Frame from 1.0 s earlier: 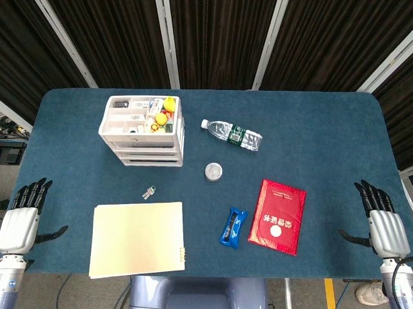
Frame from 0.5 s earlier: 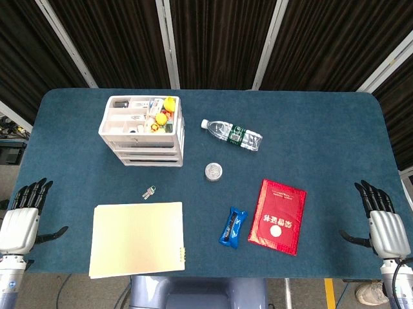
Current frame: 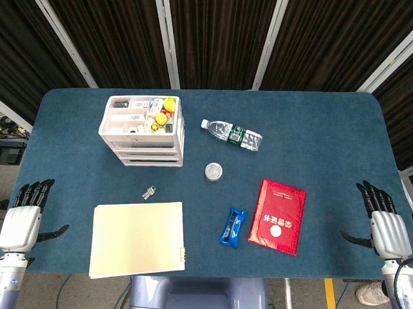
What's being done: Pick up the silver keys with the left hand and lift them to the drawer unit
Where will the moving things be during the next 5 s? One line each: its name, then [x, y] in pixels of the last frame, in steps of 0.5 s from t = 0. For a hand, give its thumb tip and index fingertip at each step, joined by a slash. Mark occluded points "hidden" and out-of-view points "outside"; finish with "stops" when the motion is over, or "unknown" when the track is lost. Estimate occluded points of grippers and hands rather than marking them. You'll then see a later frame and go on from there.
silver keys: [149, 192] [149, 192] [149, 192] [149, 192] [149, 192] [149, 192] [150, 192] [149, 191] [146, 180] hidden hidden
left robot hand: [68, 226]/[54, 180] [94, 207]/[92, 189] [131, 200]/[132, 183] [146, 194]/[146, 181] [152, 194]/[152, 184] [154, 192]/[154, 186] [155, 192]/[155, 187] [153, 190]/[153, 185] [151, 179]/[150, 174] [146, 164]/[147, 158] [139, 151]/[143, 143]

